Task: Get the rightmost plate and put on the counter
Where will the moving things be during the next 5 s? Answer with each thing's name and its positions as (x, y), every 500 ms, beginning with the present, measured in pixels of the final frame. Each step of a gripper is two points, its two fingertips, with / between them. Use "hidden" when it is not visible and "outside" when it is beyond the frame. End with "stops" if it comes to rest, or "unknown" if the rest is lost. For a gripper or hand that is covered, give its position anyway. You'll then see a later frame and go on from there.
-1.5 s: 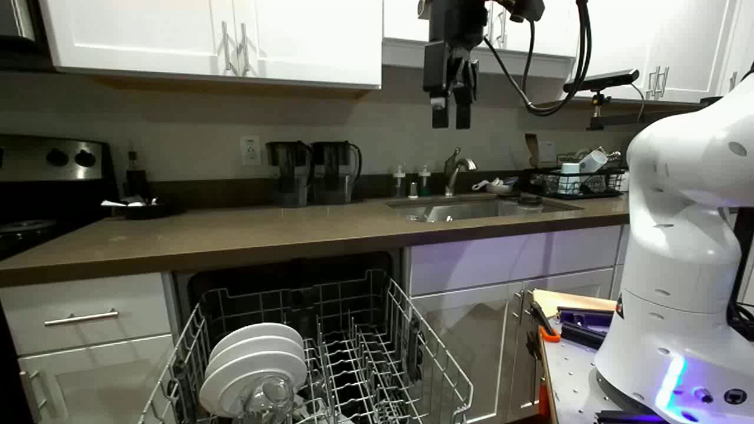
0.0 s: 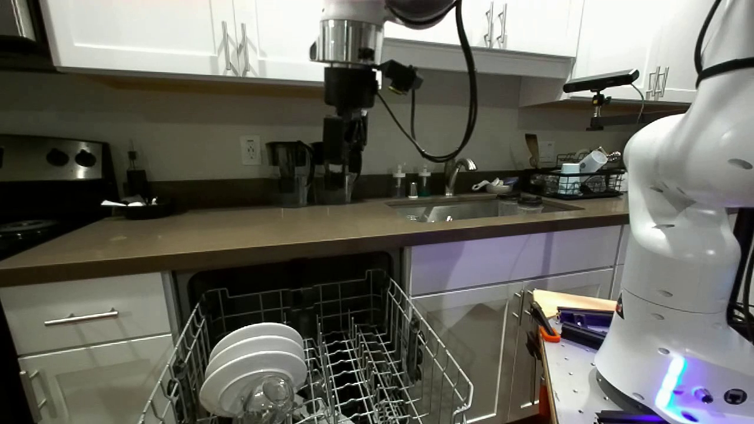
gripper: (353, 173)/(337, 187) (286, 192)/(273, 209) (255, 213)/(243, 235) (250, 247)/(240, 272) (258, 263)/(249, 288) (265, 288)/(258, 316) (259, 314)/(251, 344) (258, 307)/(249, 335) (257, 300)/(248, 326) (264, 320)/(259, 342) (266, 335)/(264, 344)

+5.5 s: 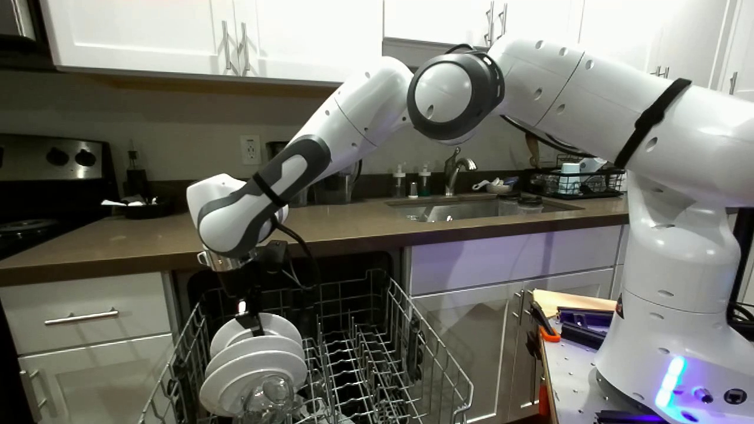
white plate: (257, 351) (259, 339) (264, 309) (270, 276) (273, 247) (271, 232) (270, 219) (275, 218) (280, 216) stops
gripper: (262, 332)/(261, 336) (263, 322)/(262, 326) (268, 292)/(266, 295) (276, 262)/(275, 265) (278, 224)/(277, 227) (272, 209)/(272, 213) (275, 205)/(274, 209) (276, 200)/(275, 204) (285, 206)/(283, 210) (284, 214)/(282, 219) (286, 218)/(284, 223)

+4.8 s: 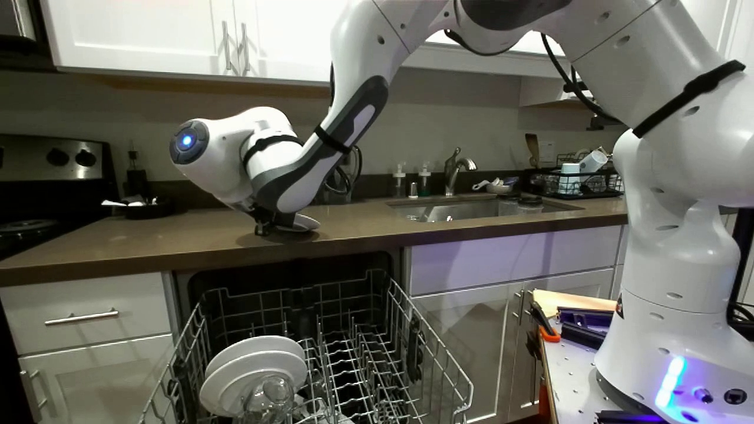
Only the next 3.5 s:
gripper: (283, 217)/(282, 222) (289, 217)/(288, 222) (290, 215)/(289, 220) (293, 227)/(288, 239) (292, 222)/(286, 240) (285, 229)/(278, 250) (287, 228)/(278, 255) (297, 216)/(291, 237)

